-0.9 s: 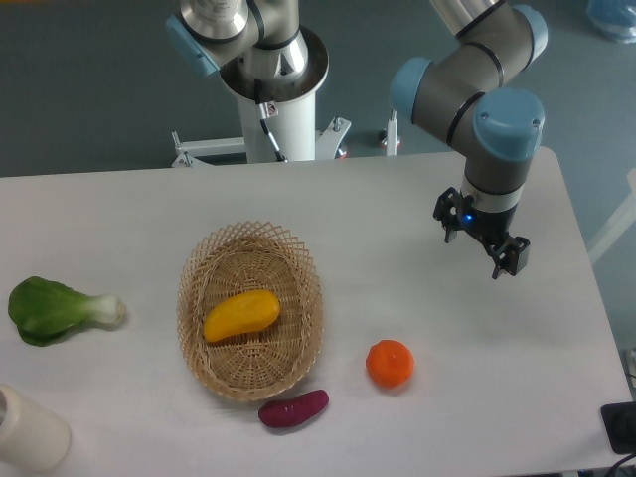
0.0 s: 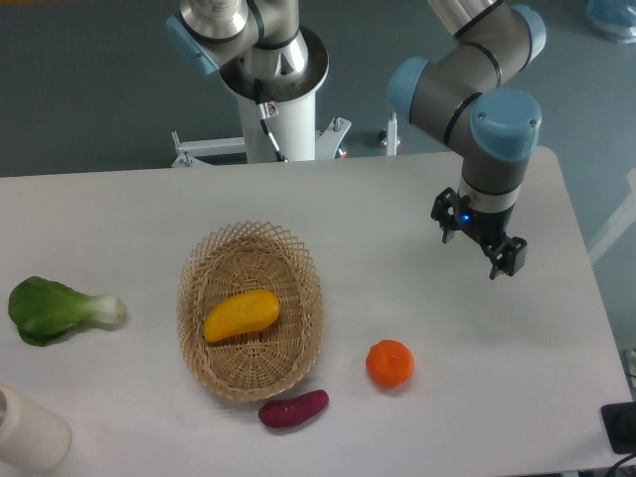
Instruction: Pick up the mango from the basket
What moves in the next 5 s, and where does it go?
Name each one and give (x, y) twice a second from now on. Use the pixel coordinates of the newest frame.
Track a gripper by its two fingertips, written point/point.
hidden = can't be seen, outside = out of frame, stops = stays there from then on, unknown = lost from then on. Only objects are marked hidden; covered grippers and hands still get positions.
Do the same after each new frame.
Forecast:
yellow mango: (240, 315) (240, 315) (240, 315) (240, 315) (240, 315) (240, 315) (243, 317) (250, 323) (256, 328) (320, 317) (370, 309)
gripper: (494, 272)/(450, 239) (478, 278)/(433, 246) (428, 294)/(382, 264) (376, 312)/(330, 282) (298, 319)/(261, 283) (281, 322)/(246, 285) (272, 328)/(238, 292) (265, 322)/(249, 305) (287, 327)/(268, 310) (355, 307)/(334, 292) (409, 303)/(387, 287)

